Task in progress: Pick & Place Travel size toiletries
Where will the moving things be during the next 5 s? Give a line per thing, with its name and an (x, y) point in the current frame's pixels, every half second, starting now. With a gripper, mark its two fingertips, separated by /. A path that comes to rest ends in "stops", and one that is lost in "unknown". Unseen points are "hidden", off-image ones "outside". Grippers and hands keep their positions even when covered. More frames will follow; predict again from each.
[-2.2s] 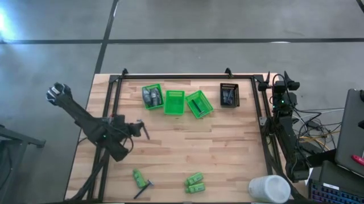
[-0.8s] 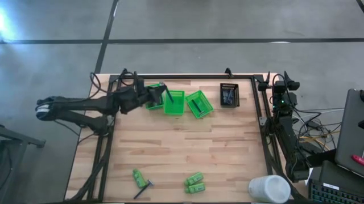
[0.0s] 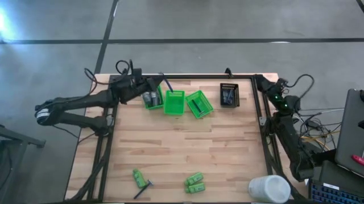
blue disposable razor: (167, 82) (167, 81) (170, 80) (172, 80) (176, 79) (181, 79) (182, 80) (183, 82) (184, 86) stops
robot's left gripper: (164, 75)/(165, 75) (164, 74)/(165, 74) (165, 73)/(166, 73) (170, 73)/(170, 74) (174, 71)/(175, 72) (180, 73)/(181, 74) (181, 73)/(181, 73) (182, 75)/(182, 76) (183, 78)/(183, 79) (184, 81)/(184, 81) (183, 81)/(184, 82)
robot's right gripper: (259, 74)/(255, 75) (233, 76)/(232, 74) (202, 83)/(205, 80) (185, 86)/(188, 82) (183, 88)/(186, 83) (184, 89)/(186, 85) (184, 90)/(186, 85) (184, 90)/(185, 87) (183, 93)/(184, 91) stops

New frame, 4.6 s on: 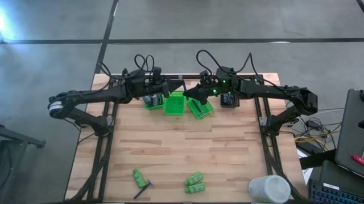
blue disposable razor: (184, 87) (184, 87) (193, 87) (197, 99) (197, 103) hidden hidden hidden hidden (196, 104) (196, 104)
robot's left gripper: (184, 81)/(184, 81) (183, 81)/(184, 83) (179, 91)/(183, 93) (170, 94)/(174, 97) (168, 94)/(173, 96) (160, 103)/(165, 106) (145, 116)/(149, 122) (140, 127)/(144, 133) (132, 154)/(135, 160) (128, 179)/(133, 185) (131, 188)/(138, 196)
robot's right gripper: (184, 93)/(184, 92) (184, 93)/(184, 93) (193, 92)/(194, 92) (199, 106)/(199, 106) (200, 108)/(202, 107) (199, 102)/(203, 100) (198, 97)/(203, 95) (192, 108)/(199, 106) (191, 116)/(198, 112) (191, 121)/(198, 116) (192, 122)/(199, 117)

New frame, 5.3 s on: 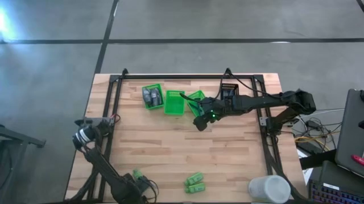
blue disposable razor: hidden hidden hidden (155, 159) (162, 127) (171, 113) (177, 111) (180, 111) (181, 111) (183, 106) (198, 98)
small green bottle: (139, 178) (139, 178) (139, 173) hidden (138, 167) stops
robot's left gripper: (135, 191)/(142, 200) (137, 191)/(142, 197) (141, 187)/(142, 188) (150, 171)/(151, 172) (162, 129)/(162, 130) (172, 119)/(172, 120) (177, 116)/(177, 117) (180, 116)/(180, 117) (181, 117)/(181, 117) (180, 113)/(181, 118) (157, 115)/(162, 121)
robot's right gripper: (193, 123)/(201, 118) (194, 125)/(200, 120) (194, 124)/(200, 120) (194, 125)/(201, 119) (180, 118)/(184, 113) (177, 114)/(179, 108) (177, 113)/(178, 107) (177, 113)/(178, 109) (178, 111)/(178, 110) (180, 106)/(180, 106) (196, 100)/(196, 99)

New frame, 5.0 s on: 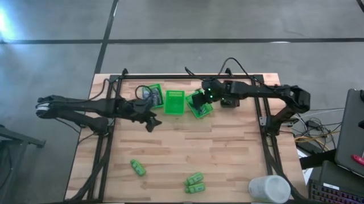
blue disposable razor: (198, 98) (198, 104) (198, 107) (197, 107) (197, 107) hidden hidden hidden hidden (197, 107) (197, 107)
small green bottle: (138, 167) (138, 167) (138, 167) (138, 167) (138, 167) (138, 167) (138, 167) (139, 167) (146, 151) (158, 110) (168, 102)
robot's left gripper: (157, 115)/(162, 121) (150, 112)/(156, 119) (149, 112)/(155, 119) (148, 118)/(152, 126) (134, 147)/(127, 158) (139, 161)/(131, 172) (139, 162)/(133, 173) (139, 162)/(134, 171) (139, 157)/(137, 164) (158, 116)/(162, 118) (171, 101)/(175, 100)
robot's right gripper: (196, 100)/(196, 99) (197, 106)/(198, 106) (198, 105)/(198, 105) (195, 101)/(200, 98) (192, 103)/(200, 98) (191, 108)/(199, 101) (191, 110)/(199, 103) (192, 111)/(200, 104) (194, 106)/(202, 99) (197, 99)/(207, 93) (198, 98)/(207, 93)

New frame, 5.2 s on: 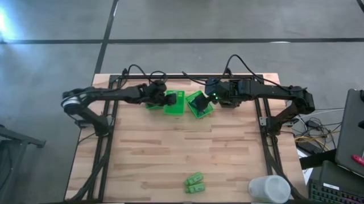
robot's left gripper: (171, 101)/(176, 100) (170, 98)/(176, 98) (170, 95)/(175, 99) (168, 118)/(171, 124) (167, 138)/(171, 145) (166, 143)/(170, 150) (165, 145)/(169, 152) stops
robot's right gripper: (197, 97)/(207, 92) (198, 98)/(208, 93) (198, 115)/(207, 108) (199, 139)/(203, 130) (205, 159)/(202, 149) (204, 178)/(200, 167) (200, 179)/(197, 169) (198, 180)/(193, 169) (197, 178)/(194, 170) (197, 177)/(193, 169) (198, 178)/(191, 168)

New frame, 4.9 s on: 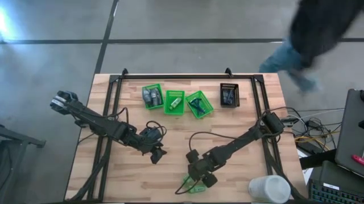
small green bottle: (193, 177) (192, 177) (189, 169) (184, 156) (180, 146) (179, 142) (176, 129) (171, 110) (167, 100) (169, 100) (172, 103)
robot's left gripper: (163, 146)/(167, 153) (163, 145)/(167, 152) (164, 145)/(168, 152) (166, 145)/(165, 156) (173, 137)/(172, 146) (179, 134)/(178, 143) (178, 135)/(177, 139) (171, 108)/(174, 110) (166, 96)/(170, 96) (171, 100)/(175, 101) (174, 100)/(180, 103)
robot's right gripper: (198, 179)/(191, 167) (196, 176)/(192, 170) (194, 171)/(192, 165) (191, 158)/(190, 153) (186, 150)/(186, 146) (185, 148)/(184, 143) (184, 142)/(184, 136) (195, 108)/(203, 99) (201, 100)/(210, 93) (202, 102)/(212, 95) (202, 117)/(208, 107)

